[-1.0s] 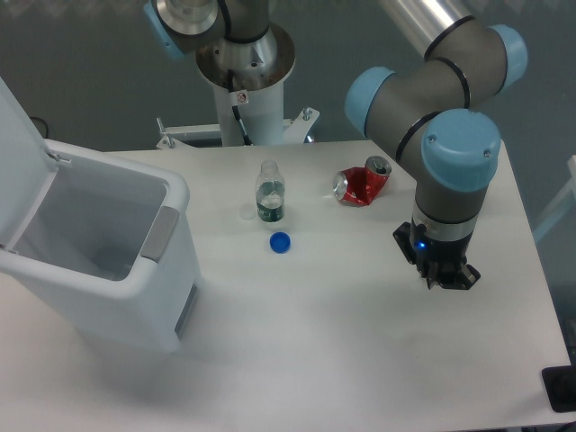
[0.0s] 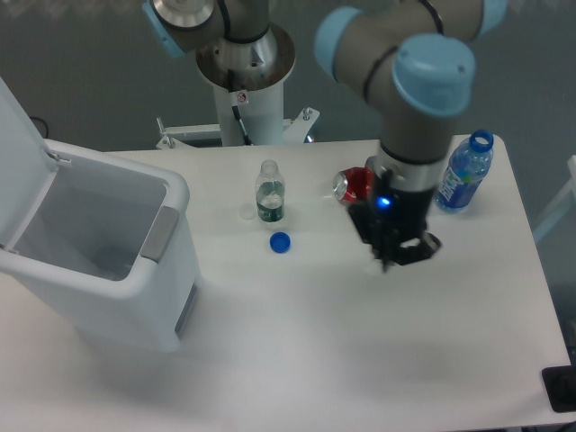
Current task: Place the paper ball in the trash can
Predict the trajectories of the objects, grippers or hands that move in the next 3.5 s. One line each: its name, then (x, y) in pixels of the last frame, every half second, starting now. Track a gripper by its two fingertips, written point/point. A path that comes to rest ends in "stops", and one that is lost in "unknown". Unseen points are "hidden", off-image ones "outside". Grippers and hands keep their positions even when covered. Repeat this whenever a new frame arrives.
white paper ball: (374, 266) (260, 242) (143, 214) (82, 187) hidden hidden hidden hidden
black two-finger gripper: (378, 257)/(385, 271) (266, 234)/(273, 249) (149, 204)/(159, 221) (86, 180)/(97, 198) (62, 175)/(101, 209) (147, 199)/(194, 230) (232, 223)/(287, 251) (298, 241)/(360, 267)

